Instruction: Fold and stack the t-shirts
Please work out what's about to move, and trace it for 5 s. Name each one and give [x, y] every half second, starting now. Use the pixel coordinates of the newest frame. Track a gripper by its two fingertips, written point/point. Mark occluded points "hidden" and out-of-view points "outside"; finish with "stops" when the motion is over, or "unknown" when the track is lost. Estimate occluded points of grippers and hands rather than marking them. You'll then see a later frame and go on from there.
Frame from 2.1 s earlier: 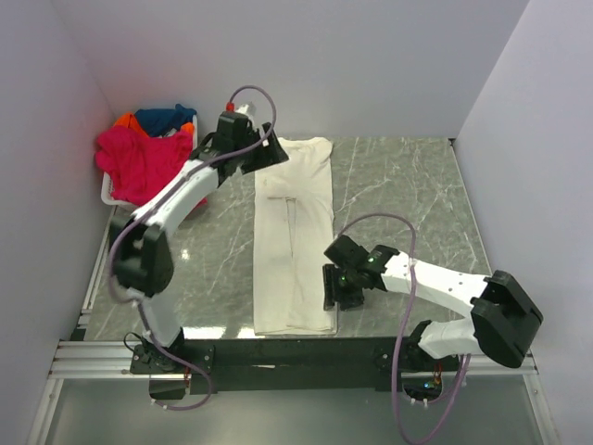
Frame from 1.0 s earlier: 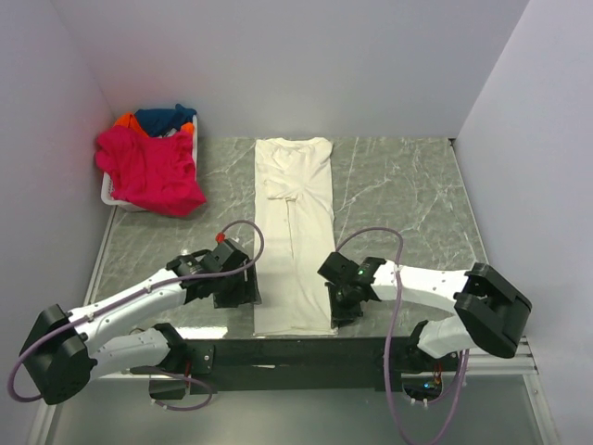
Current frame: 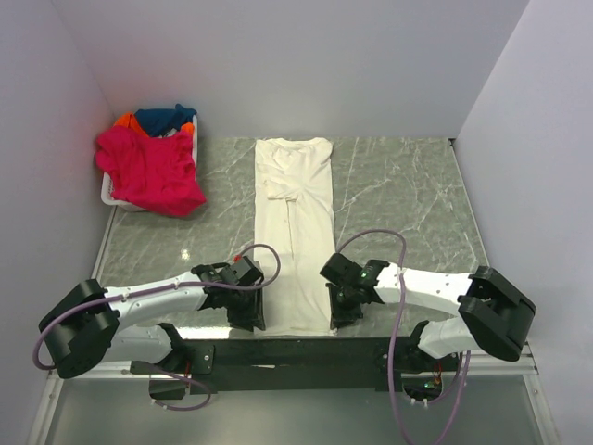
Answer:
cream white t-shirt: [294, 236] [294, 231] [294, 225] [294, 215] [294, 206] [294, 199] stops
robot's left gripper: [252, 329]/[264, 327] [260, 329]/[260, 329] [261, 302]/[261, 302] [255, 271]/[255, 271] [254, 229]/[254, 229] [257, 212]/[257, 212] [241, 205]/[262, 199] [239, 241]/[260, 235] [249, 253]/[267, 247] [257, 253]/[272, 249] [257, 255]/[273, 250]
robot's right gripper: [332, 327]/[333, 327] [333, 328]/[333, 328] [332, 312]/[332, 312] [328, 267]/[328, 267] [327, 230]/[327, 230] [327, 215]/[327, 215] [320, 202]/[334, 205] [326, 231]/[339, 234] [306, 220]/[318, 222] [299, 208]/[311, 210] [303, 179]/[314, 183]

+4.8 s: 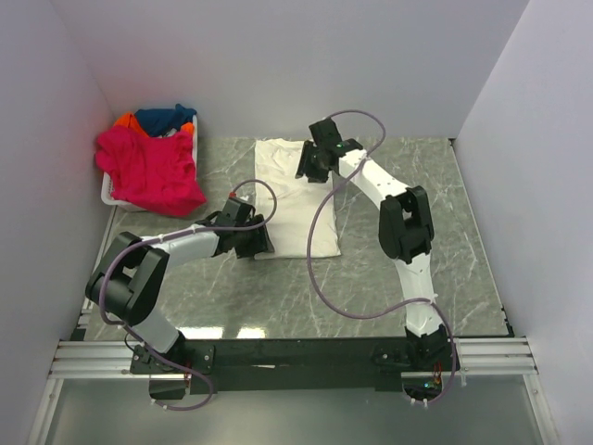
cream white t-shirt: [296, 199] [296, 199] [296, 199] [296, 199] [296, 199] [296, 199] [295, 199] [292, 202] [290, 208] [293, 225] [296, 238]
robot's left gripper: [258, 254]/[273, 250] [253, 259]/[270, 254] [249, 263]/[266, 258] [248, 263]/[265, 259] [251, 260]/[262, 257] [257, 257]/[259, 257] [256, 257]/[256, 257] [251, 261]/[251, 261] [250, 262]/[250, 262] [246, 280]/[246, 280] [246, 276]/[246, 276]
robot's right gripper: [297, 177]/[308, 181] [323, 216]/[335, 219] [333, 250]/[345, 253] [331, 252]/[339, 254] [333, 253]/[334, 254] [332, 254]/[332, 254] [333, 254]/[333, 254] [333, 256]/[333, 256] [337, 252]/[337, 252] [340, 268]/[340, 268] [346, 272]/[346, 272]

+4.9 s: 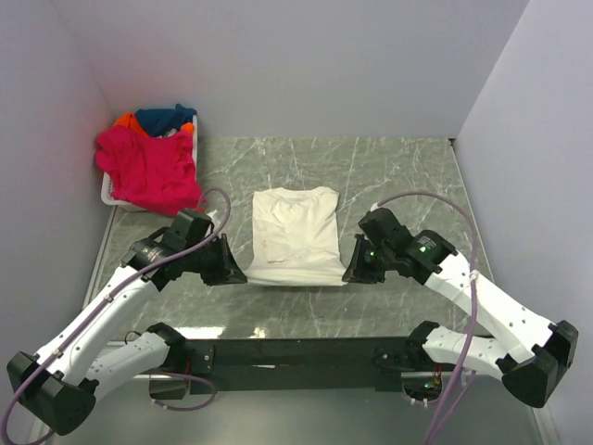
cream white t-shirt: [296, 238] [299, 235] [301, 232] [300, 228] [300, 226] stops
robot's left gripper: [245, 279]/[245, 279] [257, 260]/[257, 260] [256, 235]/[256, 235] [254, 220]/[254, 220] [252, 218]/[252, 218] [251, 212]/[254, 211] [233, 197]/[252, 187] [241, 228]/[259, 219] [250, 232]/[265, 226] [254, 231]/[263, 227] [258, 231]/[262, 229]
robot's right gripper: [345, 278]/[345, 278] [352, 250]/[352, 250] [346, 215]/[346, 215] [339, 197]/[339, 197] [335, 196]/[335, 196] [330, 189]/[333, 190] [323, 172]/[346, 178] [329, 207]/[350, 212] [329, 206]/[348, 211] [328, 213]/[346, 218] [323, 210]/[338, 216]

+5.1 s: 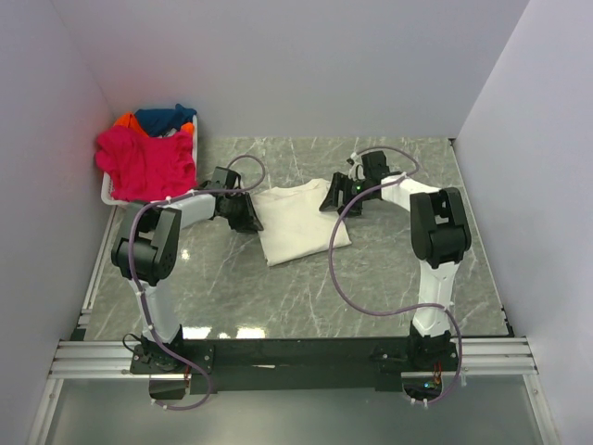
cream white t-shirt: [298, 222] [300, 223] [310, 219] [342, 204] [374, 182] [401, 166] [412, 165] stops
robot's left gripper: [258, 231]/[263, 229] [259, 230]/[271, 225] [248, 222]/[273, 211] [242, 217]/[267, 206] [231, 228]/[258, 216] [225, 240]/[253, 227] [225, 241]/[253, 228] [222, 236]/[250, 223] [210, 226]/[238, 213] [202, 238]/[230, 225] [194, 236]/[222, 222]
robot's right gripper: [320, 210]/[334, 215] [317, 218]/[318, 218] [330, 213]/[330, 213] [366, 196]/[366, 196] [399, 179]/[399, 179] [419, 161]/[420, 161] [428, 155]/[451, 156] [425, 150]/[450, 153] [382, 157]/[410, 160] [340, 227]/[366, 230] [337, 227]/[364, 231]

